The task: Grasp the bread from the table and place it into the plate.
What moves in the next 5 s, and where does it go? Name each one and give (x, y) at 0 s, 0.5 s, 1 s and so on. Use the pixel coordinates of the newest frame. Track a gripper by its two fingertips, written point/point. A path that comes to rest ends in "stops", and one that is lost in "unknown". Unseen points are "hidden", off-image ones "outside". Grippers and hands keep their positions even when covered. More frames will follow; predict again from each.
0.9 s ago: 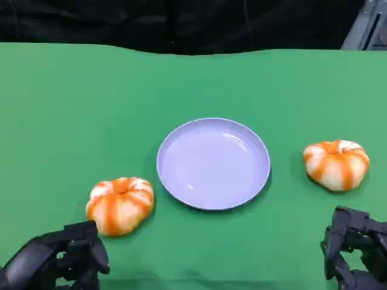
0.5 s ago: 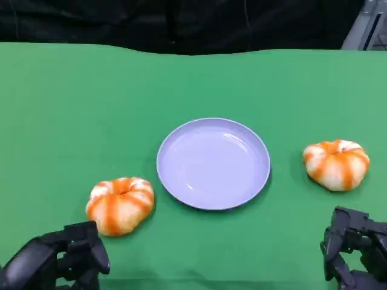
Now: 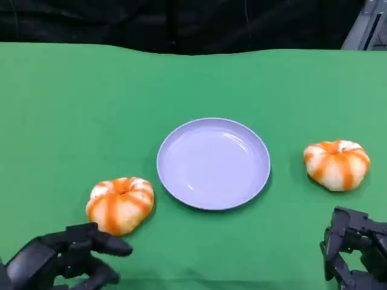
orange-striped bread roll: (120, 206) (120, 206) (120, 206) (120, 206) (122, 205) (124, 203) (120, 179) (134, 140) (185, 129) (220, 135) (210, 149)
left gripper: (116, 279)/(130, 251) (119, 277)/(114, 198) (117, 259)/(112, 166) (120, 234)/(119, 176) (128, 228)/(126, 186) (130, 226)/(128, 188) (127, 203)/(121, 167) (142, 167)/(131, 130) (190, 154)/(185, 120) (223, 156)/(221, 124) (214, 164)/(221, 117)
right gripper: (322, 244)/(328, 278) (322, 245)/(327, 278) (321, 245)/(327, 279) (320, 246)/(326, 280) (316, 249)/(323, 283) (315, 250)/(320, 284) (312, 251)/(318, 285) (309, 252)/(316, 286) (307, 252)/(314, 286) (305, 253)/(312, 287) (304, 254)/(311, 288)

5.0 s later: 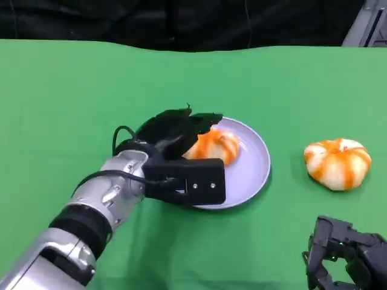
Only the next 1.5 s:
left gripper: (214, 164)/(221, 117) (210, 150)/(212, 85) (134, 237)/(156, 190) (97, 282)/(85, 288)

